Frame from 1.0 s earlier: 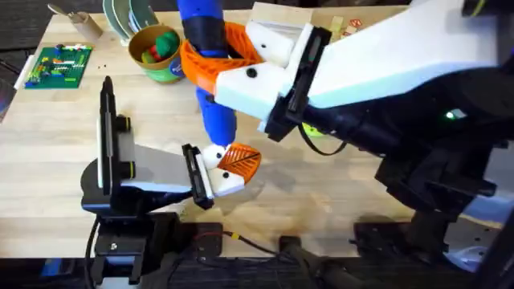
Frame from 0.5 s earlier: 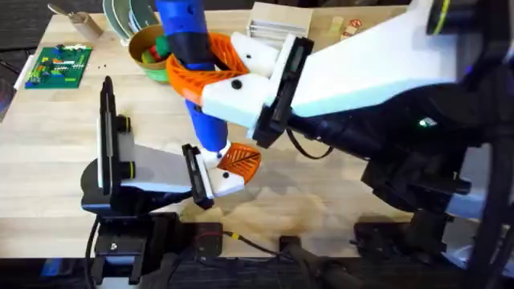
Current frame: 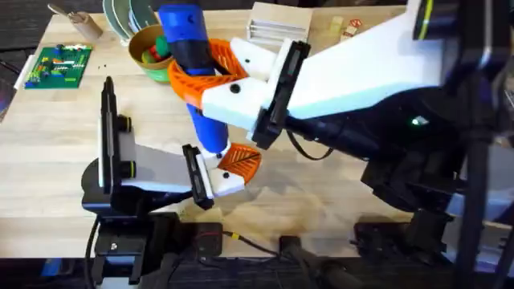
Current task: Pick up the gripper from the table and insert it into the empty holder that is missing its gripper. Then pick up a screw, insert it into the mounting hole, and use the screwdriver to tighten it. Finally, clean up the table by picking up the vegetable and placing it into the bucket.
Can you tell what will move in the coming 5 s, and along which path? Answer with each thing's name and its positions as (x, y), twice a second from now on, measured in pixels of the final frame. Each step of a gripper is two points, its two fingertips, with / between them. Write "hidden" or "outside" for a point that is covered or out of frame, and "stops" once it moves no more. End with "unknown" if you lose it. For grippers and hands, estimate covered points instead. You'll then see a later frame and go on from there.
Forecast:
blue electric screwdriver: (197, 79) (231, 59) (279, 43) (365, 113) (372, 120) stops
left gripper: (259, 152)/(261, 155) (259, 152)/(261, 155) (259, 152)/(261, 155) (259, 152)/(261, 155) (259, 151)/(261, 154) (259, 149)/(262, 155) (259, 149)/(261, 155) (258, 147)/(263, 157) (251, 132)/(270, 176) (252, 135)/(270, 174) (187, 130)/(226, 145)
right gripper: (169, 67)/(196, 42) (206, 49)/(230, 23) (262, 44)/(282, 17) (341, 96)/(356, 87) (351, 114)/(369, 101) (349, 93)/(378, 83) (349, 84)/(382, 75) (351, 104)/(383, 87) (312, 80)/(373, 48) (307, 51)/(361, 19) (302, 48)/(356, 21)

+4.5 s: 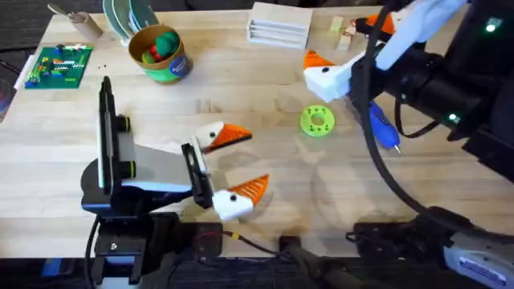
green toy vegetable: hidden hidden (120, 130) (120, 130) (120, 130) (120, 130) (120, 129) (118, 89) (128, 30) (148, 37) (151, 45)
left gripper: (252, 135)/(270, 174) (187, 130)/(226, 145) (121, 124)/(181, 116) (113, 130)/(167, 116) (105, 136)/(152, 116) (97, 142)/(137, 116) (108, 138)/(133, 122) (112, 95)/(127, 86) (119, 35)/(133, 27) (131, 36)/(154, 24) (122, 39)/(160, 19)
right gripper: (307, 51)/(361, 19) (302, 48)/(356, 21) (296, 45)/(350, 22) (297, 45)/(350, 23) (297, 46)/(350, 24) (297, 47)/(350, 24) (297, 47)/(350, 24) (297, 47)/(350, 24) (298, 49)/(349, 27) (299, 54)/(348, 33) (300, 56)/(348, 35)

